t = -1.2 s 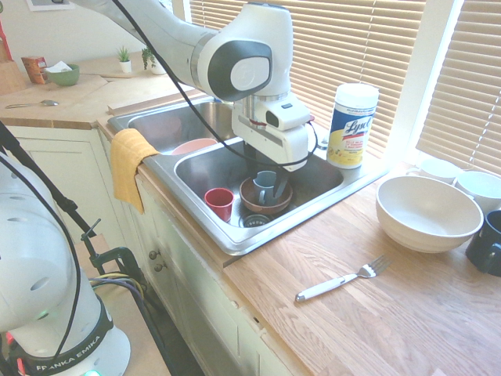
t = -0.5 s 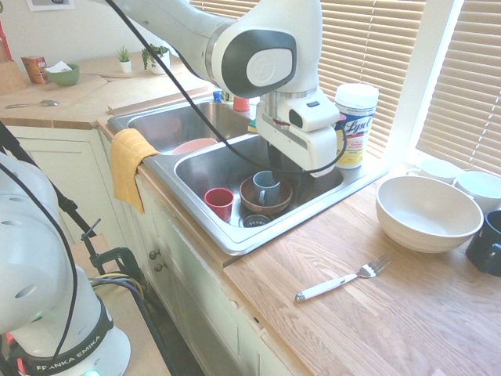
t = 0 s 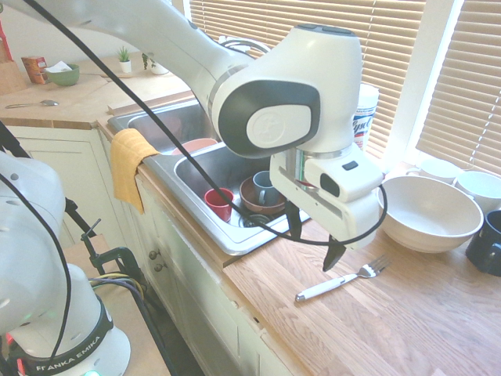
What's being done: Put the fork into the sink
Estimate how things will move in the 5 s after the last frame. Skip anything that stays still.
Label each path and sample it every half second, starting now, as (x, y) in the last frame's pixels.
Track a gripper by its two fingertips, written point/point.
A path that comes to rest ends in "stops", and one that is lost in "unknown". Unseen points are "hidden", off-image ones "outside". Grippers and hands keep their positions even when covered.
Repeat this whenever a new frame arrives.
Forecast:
white-handled fork: (344, 280) (344, 280) (344, 280) (344, 280) (342, 277) (340, 274) (336, 257) (303, 193) (271, 153) (270, 188) (267, 213)
gripper: (329, 265)/(300, 238) (333, 291)/(305, 261) (342, 298)/(315, 266) (345, 298)/(318, 266) (340, 291)/(320, 267) (332, 280)/(326, 273) (328, 275)/(326, 273) (301, 177)/(300, 176) (274, 148)/(272, 147) (272, 188)/(271, 187) (268, 214)/(267, 213)

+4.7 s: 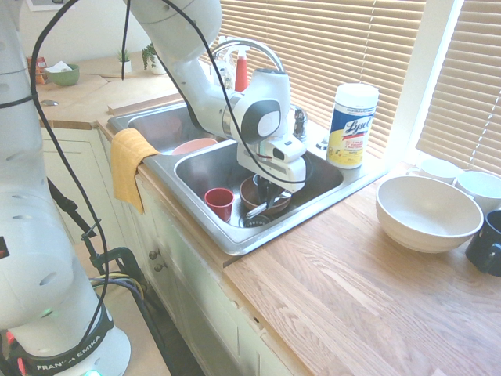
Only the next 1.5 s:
white-handled fork: (269, 204) (266, 218) (267, 224) hidden
gripper: (271, 204)/(270, 204) (268, 218)/(266, 217) (268, 230)/(267, 229) (271, 232)/(266, 229)

